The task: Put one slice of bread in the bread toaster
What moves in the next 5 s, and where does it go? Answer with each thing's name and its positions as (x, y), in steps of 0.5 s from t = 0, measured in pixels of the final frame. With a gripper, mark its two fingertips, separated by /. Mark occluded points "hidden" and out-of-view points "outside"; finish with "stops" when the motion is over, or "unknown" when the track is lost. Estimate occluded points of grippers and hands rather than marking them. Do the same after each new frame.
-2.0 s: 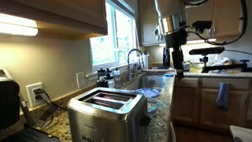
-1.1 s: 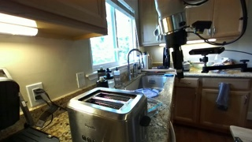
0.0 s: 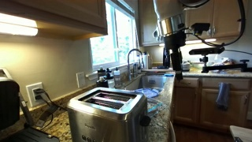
gripper: (180, 71)/(179, 79) (173, 73)/(172, 80) (166, 74)/(163, 81) (159, 77)/(155, 85) (156, 81)/(151, 89) (154, 84)/(149, 92) (151, 86)/(145, 94) (148, 88)/(142, 95) (146, 89)/(139, 97) (144, 92)/(137, 100) (142, 93)/(134, 101)

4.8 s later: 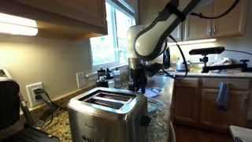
slice of bread: hidden hidden hidden hidden hidden hidden hidden hidden hidden (140, 90) (142, 84)
gripper: (143, 93)/(136, 101) (141, 95)/(133, 102) (140, 97)/(133, 104) (141, 97)/(133, 105) (140, 99)/(134, 105) (139, 102)/(136, 105) (137, 103)/(136, 104) (137, 101)/(136, 103) (136, 93)/(135, 94) (139, 85)/(138, 86) (140, 78)/(139, 79)

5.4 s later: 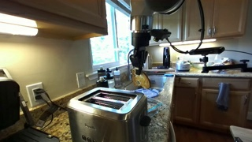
slice of bread: (141, 80) (138, 77) (138, 70) (140, 61) (143, 57) (143, 62) (140, 66) (135, 69) (130, 72) (126, 74) (123, 77)
gripper: (139, 73)/(138, 74) (136, 71)/(135, 72) (135, 66)/(134, 67) (137, 53)/(136, 54) (141, 48)/(140, 49) (140, 54)/(139, 56) (138, 60)/(137, 62) (132, 62)/(131, 63) (127, 64)/(126, 66) (123, 66)/(122, 67) (120, 69)/(118, 70)

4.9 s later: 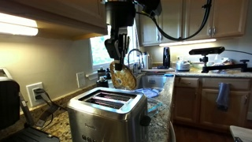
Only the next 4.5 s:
slice of bread: (123, 77) (123, 79) (121, 80) (118, 82) (115, 83) (113, 84) (112, 86) (115, 91) hidden hidden
gripper: (120, 68)/(118, 70) (120, 71)/(119, 73) (119, 72)/(117, 73) (115, 76)/(114, 77) (112, 76)/(111, 77) (110, 77)/(109, 79) (110, 79)/(108, 80) (110, 80)/(107, 81) stops

